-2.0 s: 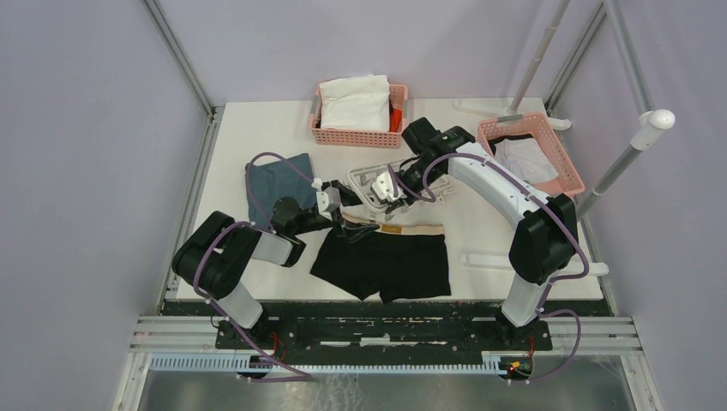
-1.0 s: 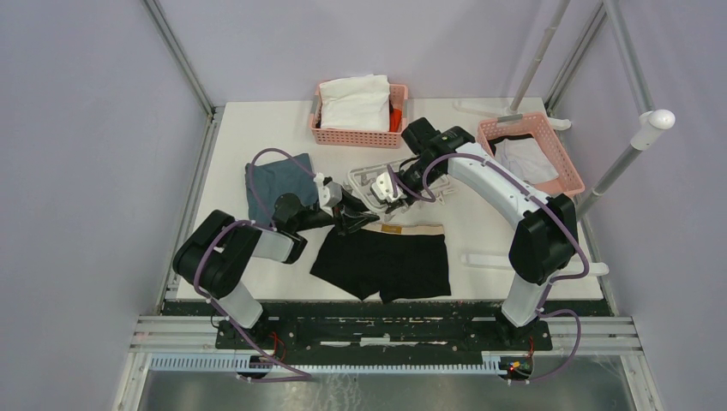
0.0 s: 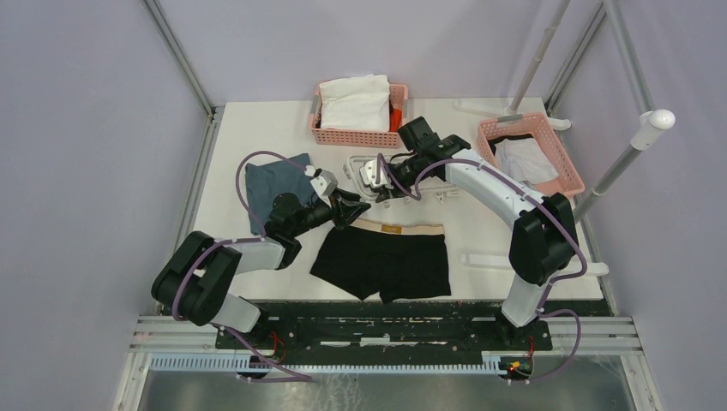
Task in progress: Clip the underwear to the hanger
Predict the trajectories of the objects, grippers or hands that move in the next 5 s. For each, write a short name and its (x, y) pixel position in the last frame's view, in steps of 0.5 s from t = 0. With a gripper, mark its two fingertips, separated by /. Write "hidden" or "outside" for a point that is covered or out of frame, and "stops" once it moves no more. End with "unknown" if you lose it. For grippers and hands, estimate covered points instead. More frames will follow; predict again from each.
robot's left gripper: (366, 198)/(371, 204) (369, 202)/(376, 216) (370, 201)/(377, 216) (371, 202)/(378, 216) (371, 196)/(381, 221) (373, 199)/(380, 226) (373, 201)/(379, 230) (376, 205)/(379, 224) (375, 210)/(377, 218) (365, 198)/(369, 204) (358, 190)/(364, 194)

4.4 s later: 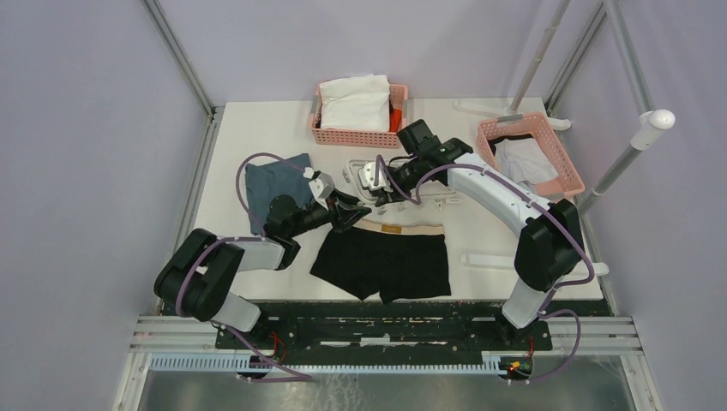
robot's left gripper: (368, 202)/(372, 209) (360, 191)/(365, 195) (350, 190)/(355, 192) (350, 201)/(355, 202) (357, 212)/(362, 213) (362, 215)/(367, 216) (365, 213)/(369, 215) (365, 213)/(369, 214) stops
robot's right gripper: (376, 202)/(374, 198) (374, 194)/(373, 189) (368, 193)/(368, 185) (372, 192)/(376, 180) (368, 228)/(378, 217) (361, 229)/(371, 217) (364, 226)/(368, 220) (364, 225)/(366, 222) (362, 225)/(364, 223) (358, 226)/(360, 224) (357, 227)/(367, 217)

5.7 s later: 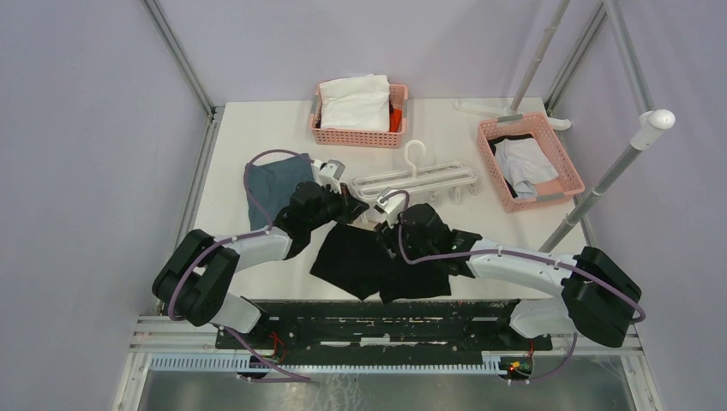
black underwear with beige waistband: (384, 260) (384, 260) (384, 260) (384, 260) (384, 260) (385, 261) (389, 261) (393, 266) (394, 271) stops
robot's left gripper: (367, 204)/(367, 204) (362, 191)/(362, 191) (355, 191)/(355, 191) stops
robot's right gripper: (378, 239)/(391, 226) (374, 245)/(387, 231) (369, 236)/(383, 221) (354, 231)/(367, 214) (351, 230)/(363, 213) (356, 226)/(359, 221) (368, 218)/(368, 218) (372, 238)/(372, 238) (371, 276)/(371, 263) stops

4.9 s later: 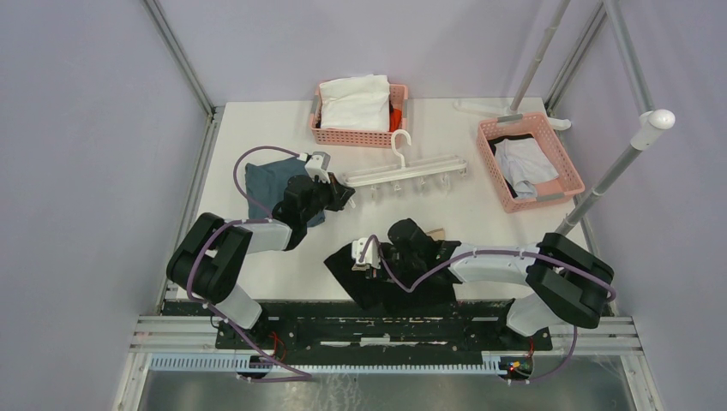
robot's left gripper: (352, 189)/(352, 189) (352, 189)/(352, 189) (352, 189)/(352, 189) (352, 189)/(352, 189) (352, 190)/(352, 190) (353, 193)/(353, 193) (360, 199)/(360, 199) (362, 207)/(362, 207) (365, 211)/(365, 211) stops
robot's right gripper: (368, 274)/(368, 259) (365, 272)/(365, 258) (365, 272)/(365, 261) (366, 271)/(366, 260) (368, 265)/(368, 265) (369, 247)/(369, 247) (363, 240)/(363, 240) (367, 238)/(367, 238) (366, 234)/(366, 234) stops

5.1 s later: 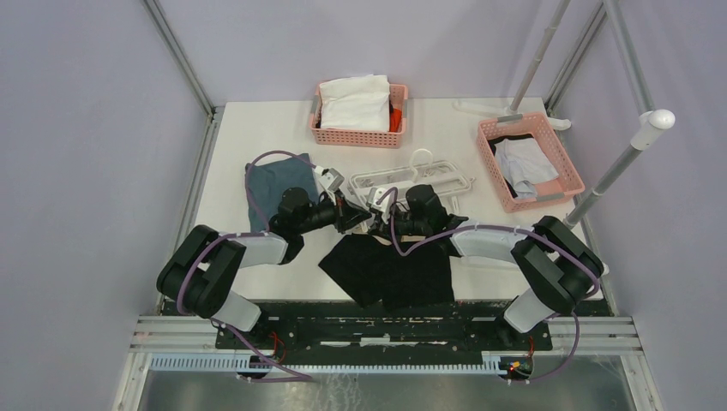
white clip hanger: (410, 183) (412, 183) (414, 183) (416, 183) (416, 183) (416, 183) (418, 185) (420, 186) stops
robot's left gripper: (371, 213)/(371, 213) (373, 214)/(373, 214) (375, 216)/(375, 216) (376, 217)/(378, 219) (372, 213)/(379, 221) (363, 204)/(377, 219) (336, 192)/(357, 196) (349, 210)/(362, 206) (359, 207)/(369, 202) (363, 194)/(365, 193) (352, 188)/(359, 184)
robot's right gripper: (369, 230)/(369, 230) (371, 228)/(371, 228) (373, 229)/(373, 229) (374, 228)/(374, 228) (373, 229)/(373, 229) (371, 231)/(373, 225) (372, 223)/(380, 208) (396, 196)/(411, 187) (402, 191)/(418, 184) stops

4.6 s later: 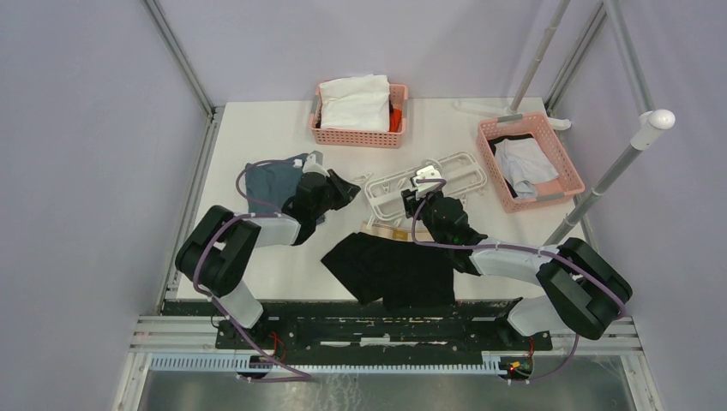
white clip hanger: (425, 186) (425, 186) (425, 186) (425, 186) (420, 186) (407, 188) (386, 188) stops
black underwear with beige waistband: (393, 266) (393, 266) (393, 266) (393, 266) (392, 266) (388, 262) (371, 250) stops
robot's left gripper: (357, 188)/(358, 187) (344, 187)/(355, 182) (308, 182)/(332, 177) (292, 193)/(319, 191) (287, 199)/(315, 197) (278, 198)/(307, 195) (272, 199)/(302, 194) (276, 198)/(306, 195) (286, 197)/(313, 196) (290, 198)/(316, 198) (296, 199)/(320, 199)
robot's right gripper: (404, 190)/(420, 182) (396, 197)/(413, 188) (374, 197)/(394, 189) (372, 210)/(392, 204) (355, 211)/(375, 207) (335, 195)/(354, 192) (310, 182)/(327, 177) (345, 169)/(365, 155) (423, 214)/(441, 215) (425, 212)/(439, 216) (445, 195)/(461, 203)

